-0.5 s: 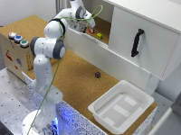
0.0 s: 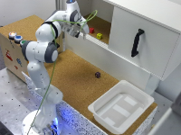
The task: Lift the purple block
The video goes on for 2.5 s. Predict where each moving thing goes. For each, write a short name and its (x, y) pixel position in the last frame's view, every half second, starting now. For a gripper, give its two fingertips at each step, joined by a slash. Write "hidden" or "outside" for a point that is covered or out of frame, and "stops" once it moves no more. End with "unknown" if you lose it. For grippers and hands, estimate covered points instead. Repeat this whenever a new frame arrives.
gripper: (85, 36)/(78, 33) (81, 47)/(74, 43) (88, 58)/(82, 53) (97, 68)/(91, 63) (101, 74)/(93, 69) (102, 75)/(95, 70)

